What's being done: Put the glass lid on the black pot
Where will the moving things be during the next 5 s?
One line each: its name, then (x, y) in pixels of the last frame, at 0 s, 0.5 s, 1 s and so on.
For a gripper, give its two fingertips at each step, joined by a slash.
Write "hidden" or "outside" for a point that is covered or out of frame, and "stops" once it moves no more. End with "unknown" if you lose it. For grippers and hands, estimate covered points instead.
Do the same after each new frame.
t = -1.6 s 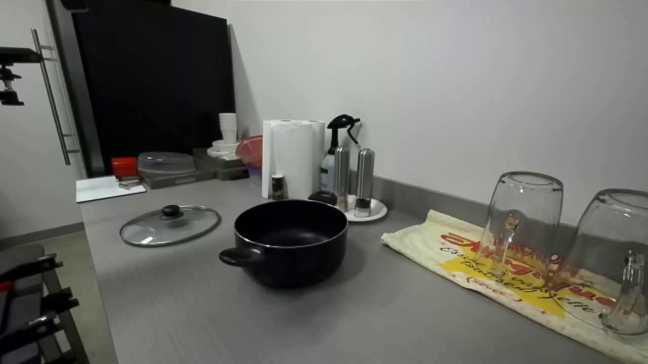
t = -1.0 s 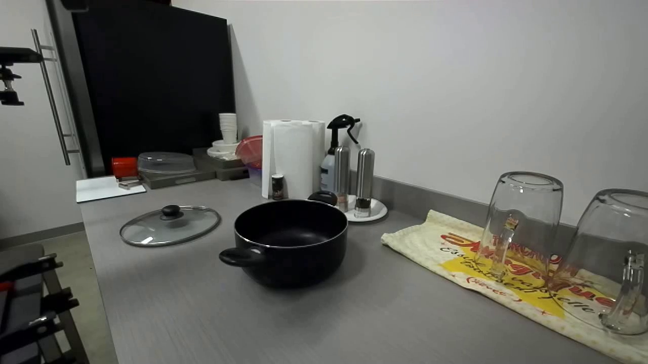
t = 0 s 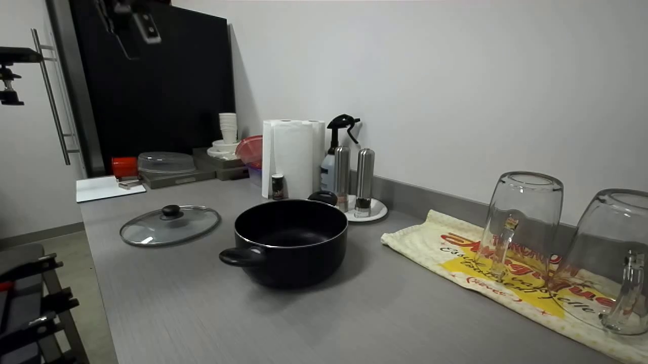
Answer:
glass lid with black knob: (170, 224) (170, 224) (170, 224) (170, 224) (170, 224) (170, 224) (172, 224) (175, 224) (175, 224) (169, 214) (173, 193)
gripper: (155, 40)/(139, 56) (174, 98)/(149, 101) (158, 150)/(132, 147) (146, 180)/(116, 177) (172, 188)/(141, 188) (193, 198)/(163, 199) (192, 209)/(163, 209) (188, 213)/(168, 213) (186, 213)/(171, 213) (179, 203)/(163, 203) (182, 180)/(165, 180)

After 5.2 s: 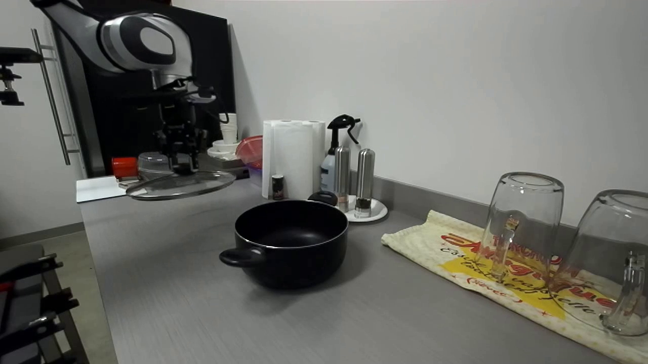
glass lid with black knob: (181, 184) (235, 175) (273, 194) (314, 168) (306, 166) (302, 186) (297, 203) (291, 212) (290, 213) stops
gripper: (196, 170)/(179, 171) (248, 161)/(232, 162) (285, 182)/(270, 183) (325, 152)/(309, 154) (318, 154)/(301, 155) (312, 176)/(295, 175) (309, 192)/(293, 190) (302, 200)/(287, 197) stops

